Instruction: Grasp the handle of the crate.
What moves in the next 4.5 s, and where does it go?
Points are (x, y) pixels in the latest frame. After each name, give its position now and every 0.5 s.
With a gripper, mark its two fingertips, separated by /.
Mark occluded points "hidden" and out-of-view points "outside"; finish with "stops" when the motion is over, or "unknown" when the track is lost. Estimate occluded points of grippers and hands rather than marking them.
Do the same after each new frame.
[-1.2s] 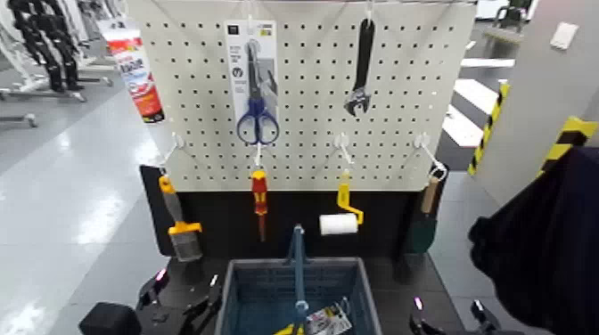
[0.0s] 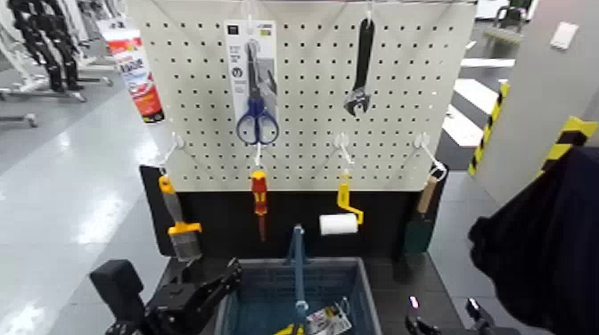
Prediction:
blue-grey crate with handle: (298, 305) (298, 305) (298, 305) (298, 305) (298, 305) (299, 304) (302, 300) (305, 296) (305, 292) (307, 302)
robot's left gripper: (196, 266)/(235, 265) (223, 267)/(251, 258) (256, 270)/(272, 254) (280, 275)/(287, 252) (287, 275)/(289, 248) (297, 266)/(297, 252) (302, 261)/(302, 259) (306, 260)/(306, 258) (305, 258)/(304, 256) (308, 267)/(307, 265)

